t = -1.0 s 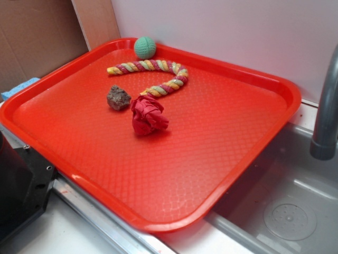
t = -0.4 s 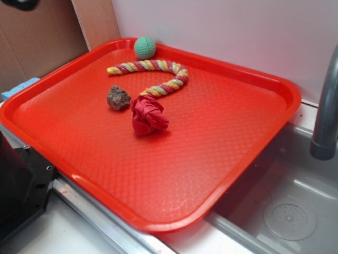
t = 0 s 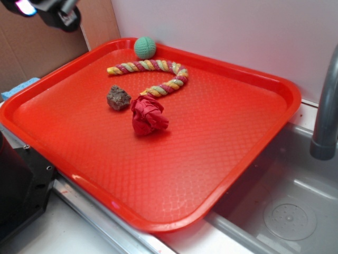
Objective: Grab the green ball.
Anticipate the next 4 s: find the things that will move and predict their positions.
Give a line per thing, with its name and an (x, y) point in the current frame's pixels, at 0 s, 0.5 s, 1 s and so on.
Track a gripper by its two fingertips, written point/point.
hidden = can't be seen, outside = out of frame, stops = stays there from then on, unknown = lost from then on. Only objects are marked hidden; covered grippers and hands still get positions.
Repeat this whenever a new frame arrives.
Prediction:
green ball: (145, 48) (145, 48) (145, 48) (145, 48) (145, 48) (143, 47) (121, 35) (107, 19) (89, 3)
robot's right gripper: (33, 12)/(66, 20) (76, 24)/(106, 29) (106, 34)/(135, 39) (120, 40)/(148, 44) (126, 51)/(149, 55) (133, 56)/(147, 59) (116, 42)/(129, 43) (102, 28)/(115, 29) (75, 8)/(88, 8)

